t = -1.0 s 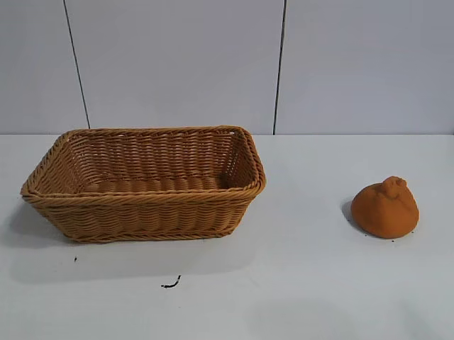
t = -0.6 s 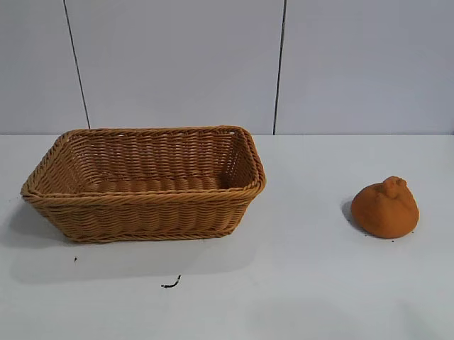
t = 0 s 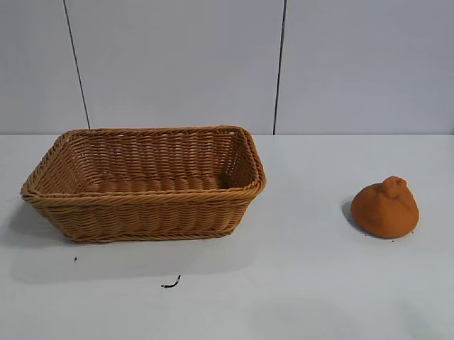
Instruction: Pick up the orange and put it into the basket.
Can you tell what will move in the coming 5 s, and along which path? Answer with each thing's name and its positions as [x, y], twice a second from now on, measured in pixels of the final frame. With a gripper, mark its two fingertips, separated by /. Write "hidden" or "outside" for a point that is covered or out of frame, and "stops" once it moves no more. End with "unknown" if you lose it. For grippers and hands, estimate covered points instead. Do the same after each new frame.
orange: [385, 208] [385, 208] [385, 208] [385, 208] [385, 208] [388, 210] [383, 161] [321, 75] [198, 79] [157, 137] [158, 186]
black gripper: outside outside outside outside outside [365, 208]/[421, 217] [378, 163]/[404, 151] [316, 78]/[344, 64] [193, 84]/[221, 68] [144, 133]/[183, 123] [129, 165]/[194, 159]

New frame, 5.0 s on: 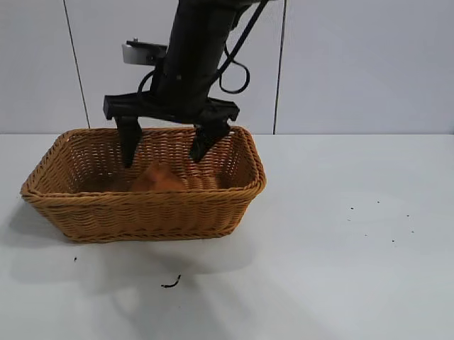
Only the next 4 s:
black gripper: [128, 167]/[194, 161] [236, 122]/[302, 121] [339, 82]/[404, 85] [368, 93]/[439, 99] [438, 113]/[453, 119] outside outside outside outside

